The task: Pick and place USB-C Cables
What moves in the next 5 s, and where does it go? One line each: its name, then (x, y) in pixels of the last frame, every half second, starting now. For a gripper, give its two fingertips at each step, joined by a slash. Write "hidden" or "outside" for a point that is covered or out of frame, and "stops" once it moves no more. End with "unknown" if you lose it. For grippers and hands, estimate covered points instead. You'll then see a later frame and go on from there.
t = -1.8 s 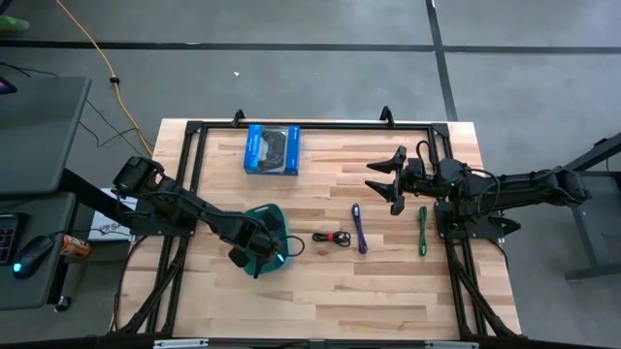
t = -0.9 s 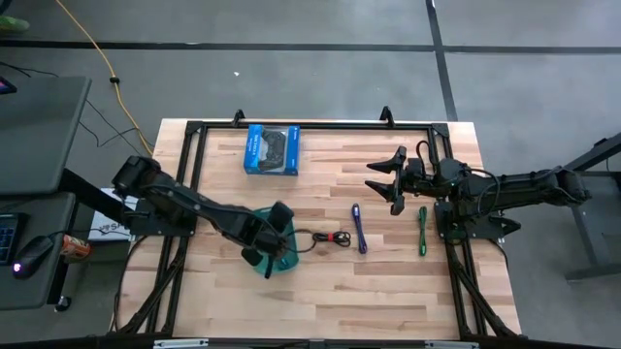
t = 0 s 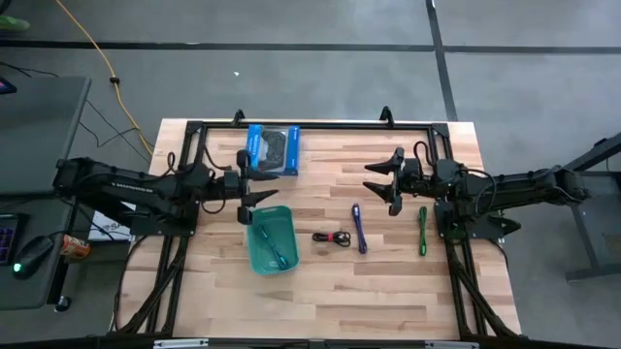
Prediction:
dark blue coiled cable: (359, 229) (359, 229) (359, 229) (359, 229) (359, 229) (359, 229) (359, 229) (359, 229) (365, 229) (379, 227) (366, 219)
robot's right gripper: (363, 182)/(364, 167) (362, 183)/(364, 169) (362, 186)/(363, 172) (361, 187)/(361, 174) (356, 199)/(365, 189) (356, 223)/(365, 214) (353, 230)/(363, 222) (355, 230)/(363, 223) (362, 228)/(363, 227) (381, 228)/(382, 228) (363, 223)/(363, 222)

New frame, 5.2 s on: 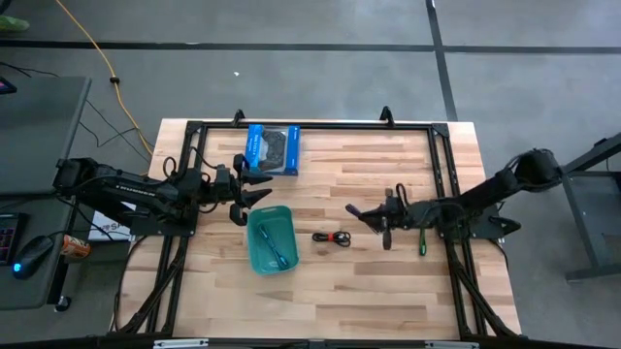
dark blue coiled cable: (360, 216) (352, 195) (345, 195) (344, 193) (334, 199) (323, 208) stops
robot's left gripper: (272, 179)/(272, 190) (272, 179)/(272, 190) (272, 179)/(272, 190) (295, 185)/(296, 195) (328, 202)/(328, 212) (331, 213)/(329, 224) (330, 220)/(328, 230) (327, 222)/(324, 232) (329, 212)/(328, 223) (329, 217)/(328, 227) (329, 211)/(328, 227)
robot's right gripper: (358, 218)/(358, 218) (348, 195)/(348, 194) (342, 196)/(342, 195) (344, 190)/(344, 190) (327, 197)/(327, 197) (316, 206)/(316, 205) stops

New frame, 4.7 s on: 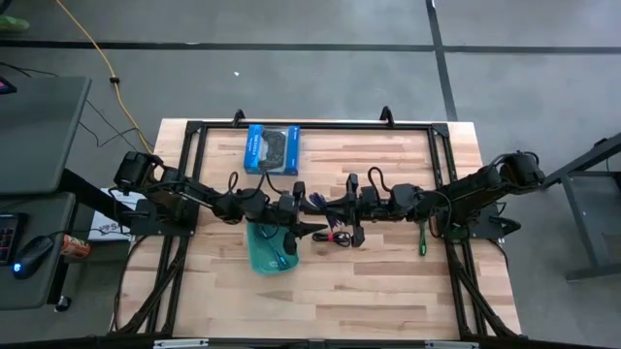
dark blue coiled cable: (325, 210) (325, 210) (323, 211) (321, 213) (319, 212) (318, 211) (296, 202) (274, 194) (258, 191) (242, 188) (239, 187)
robot's left gripper: (329, 216)/(328, 227) (329, 209)/(328, 229) (339, 212)/(337, 233) (341, 217)/(339, 236) (340, 221)/(340, 222) (340, 221)/(340, 222) (338, 218)/(338, 218) (291, 195)/(291, 195) (270, 193)/(270, 193) stops
robot's right gripper: (320, 207)/(320, 207) (320, 207)/(320, 207) (316, 209)/(316, 209) (313, 211)/(313, 211) (313, 212)/(313, 212) (313, 216)/(313, 210) (314, 217)/(314, 198) (331, 215)/(334, 194) (348, 209)/(354, 190) (368, 193)/(377, 178) (392, 203)/(388, 184)

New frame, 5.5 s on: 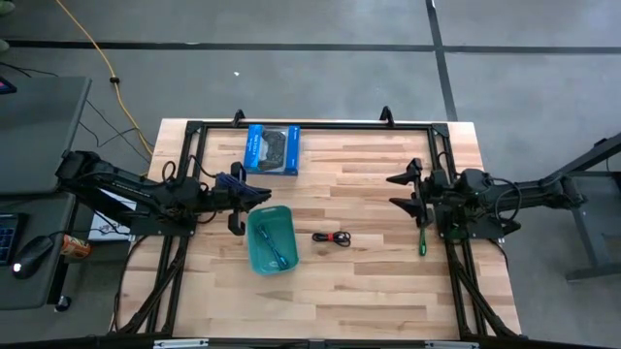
dark blue coiled cable: (239, 187) (251, 196) (264, 207) (263, 211) (269, 227) (277, 242) (280, 242) (280, 240) (280, 240) (280, 240) hidden
robot's left gripper: (271, 194)/(271, 194) (280, 201)/(280, 201) (283, 210)/(283, 210) (279, 210)/(279, 210) (276, 219)/(276, 219) (273, 241)/(273, 241) (269, 233)/(269, 233) (269, 233)/(268, 235) (270, 231)/(266, 237) (271, 228)/(265, 238) (279, 228)/(274, 239)
robot's right gripper: (389, 198)/(386, 180) (389, 198)/(386, 180) (387, 197)/(385, 181) (384, 189)/(384, 188) stops

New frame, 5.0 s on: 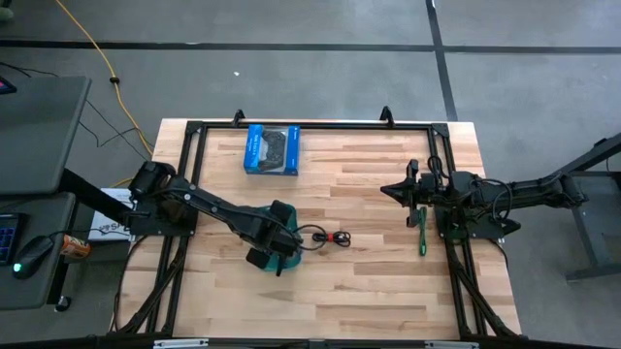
robot's left gripper: (279, 228)/(274, 239) (286, 242)/(281, 252) (283, 239)/(279, 248) (285, 233)/(280, 243) (297, 203)/(296, 215) (284, 191)/(284, 203) (284, 192)/(284, 204) (284, 192)/(284, 194) stops
robot's right gripper: (380, 188)/(380, 188) (380, 189)/(380, 189) (380, 189)/(380, 189) (380, 189)/(380, 189) (380, 189)/(380, 189) (380, 189)/(380, 189) (380, 189)/(380, 189) (380, 189)/(380, 189) (380, 189)/(380, 189) (380, 189)/(380, 185) (380, 190)/(382, 175)

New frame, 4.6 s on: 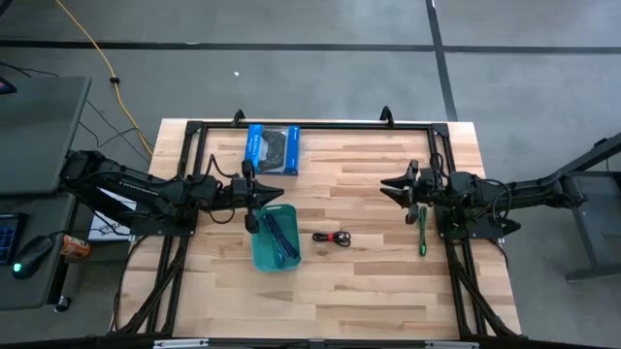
green coiled cable: (422, 231) (422, 231) (422, 231) (422, 231) (422, 231) (422, 231) (423, 231) (423, 232) (420, 232) (414, 233) (410, 234)
robot's right gripper: (380, 188)/(381, 182) (380, 188)/(382, 174) (386, 162)/(395, 150) (389, 184)/(398, 174) (406, 208)/(420, 199) (418, 229)/(430, 218) (414, 236)/(427, 227) (414, 239)/(427, 230) (410, 240)/(421, 231) (403, 242)/(413, 232) (403, 241)/(409, 235)

